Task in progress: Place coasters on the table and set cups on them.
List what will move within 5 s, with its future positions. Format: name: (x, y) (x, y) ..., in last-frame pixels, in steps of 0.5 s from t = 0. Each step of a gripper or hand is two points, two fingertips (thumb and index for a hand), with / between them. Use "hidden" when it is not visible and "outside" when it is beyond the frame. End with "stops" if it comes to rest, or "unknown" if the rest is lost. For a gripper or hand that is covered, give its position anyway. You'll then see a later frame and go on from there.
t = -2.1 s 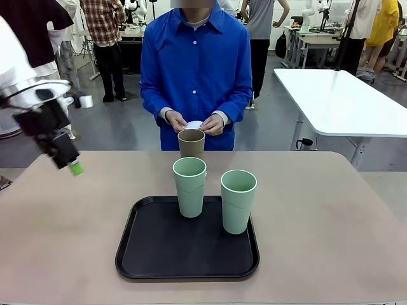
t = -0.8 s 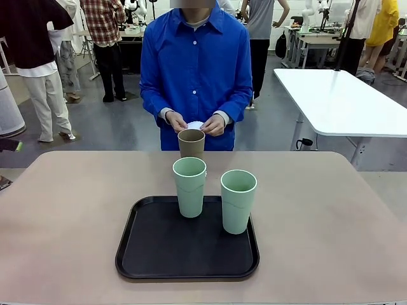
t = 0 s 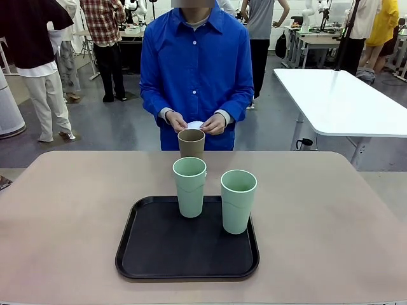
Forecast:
white scalloped coaster: (195, 126) (217, 128) (269, 150) (306, 177) stops
white scalloped coaster: (194, 126) (195, 125) (194, 125) (193, 126) (192, 125) (186, 125) (178, 126) (177, 127) (184, 127) stops
hand on the left: (188, 126)/(185, 130) (187, 126)/(185, 130) (186, 127)/(184, 131) (184, 127)/(182, 131) (184, 125)/(182, 130) (179, 125)/(179, 130) (172, 126)/(175, 132) (171, 127)/(174, 133) (178, 126)/(179, 132) (183, 126)/(181, 132) (184, 126)/(181, 132)
hand on the right: (202, 126)/(202, 130) (227, 127)/(225, 131) (275, 147)/(277, 147) (304, 167)/(311, 165) (248, 142)/(249, 147) (198, 126)/(197, 132) (180, 125)/(183, 131) (179, 126)/(183, 131) (186, 126)/(190, 130) (191, 127)/(194, 130) (191, 127)/(194, 130)
robot's right gripper: outside outside outside outside outside outside (386, 127)/(365, 119) (334, 144)/(319, 156) (332, 150)/(319, 164) (315, 136)/(311, 157) (290, 148)/(294, 165)

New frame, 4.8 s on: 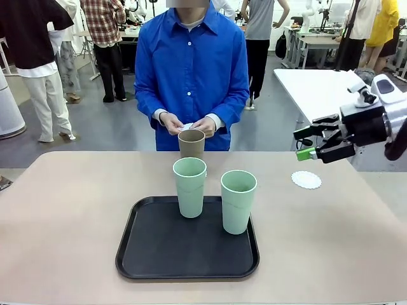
robot's right gripper: (296, 137)/(297, 155) (291, 165)/(293, 181) (292, 163)/(296, 179) (278, 184)/(294, 209) (270, 192)/(282, 215) (266, 192)/(277, 214) (267, 192)/(277, 214) (263, 190)/(272, 210) (256, 188)/(263, 209) (251, 188)/(258, 209) (246, 190)/(253, 211)

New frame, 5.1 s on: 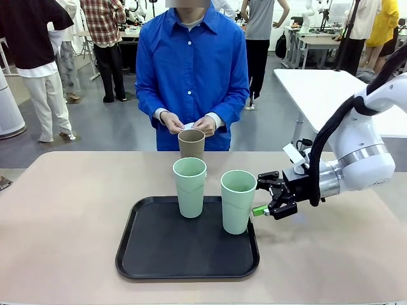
light green plastic cup: (238, 201) (238, 201) (237, 201) (236, 202) (235, 202) (238, 196) (245, 163) (249, 138) (264, 131) (300, 113) (336, 95)
robot's right gripper: (245, 190)/(252, 212) (239, 193)/(247, 214) (235, 195)/(243, 216) (232, 197)/(240, 218) (226, 204)/(231, 218) (228, 200)/(235, 218) (237, 158)/(244, 176) (236, 141)/(243, 159) (255, 130)/(260, 146) (327, 95)/(327, 104) (342, 93)/(341, 101)

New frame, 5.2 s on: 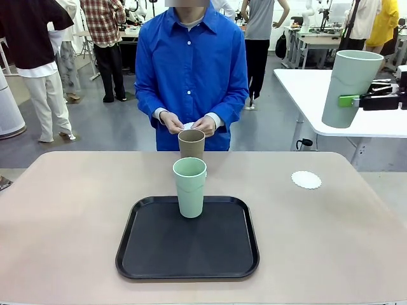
light green plastic cup: (350, 88) (338, 99) (331, 109) (329, 123) (325, 137) (320, 142) (320, 146) (318, 151) (317, 155) stops
robot's right gripper: (340, 93)/(339, 101) (335, 99)/(334, 107) (320, 111)/(322, 120) (320, 125)/(327, 133) (316, 142)/(323, 150) (312, 143)/(318, 152) (311, 146)/(318, 156) (308, 151)/(315, 163) (307, 156)/(315, 168) stops

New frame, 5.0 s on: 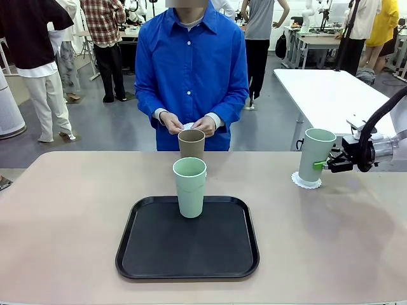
robot's right gripper: (306, 155)/(313, 166) (306, 155)/(313, 167) (302, 160)/(309, 171) (302, 160)/(309, 171) (302, 159)/(310, 171) (303, 159)/(310, 172) (303, 159)/(311, 172) (305, 159)/(314, 172) (309, 158)/(318, 171) (313, 158)/(322, 172) (338, 155)/(345, 167)

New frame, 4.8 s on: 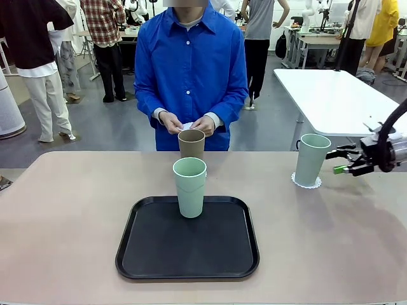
robot's right gripper: (325, 158)/(333, 171) (348, 148)/(350, 158) (372, 139)/(363, 147) (366, 142)/(352, 150) (368, 142)/(353, 149) (366, 142)/(352, 149) (366, 142)/(352, 149) (398, 142)/(372, 145) outside/(383, 147) outside outside

